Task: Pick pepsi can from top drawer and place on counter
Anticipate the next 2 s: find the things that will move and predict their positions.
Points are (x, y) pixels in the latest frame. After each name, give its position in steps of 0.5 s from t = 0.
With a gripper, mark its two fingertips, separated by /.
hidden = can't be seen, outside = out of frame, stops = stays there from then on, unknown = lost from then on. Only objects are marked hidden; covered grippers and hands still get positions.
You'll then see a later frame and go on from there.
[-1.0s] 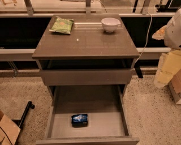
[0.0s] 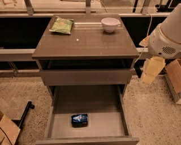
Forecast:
robot gripper with tan fingers: (144, 86)/(140, 44) (133, 92)/(130, 54) (123, 98)/(121, 63) (123, 100)/(121, 65) (117, 106)/(116, 72)

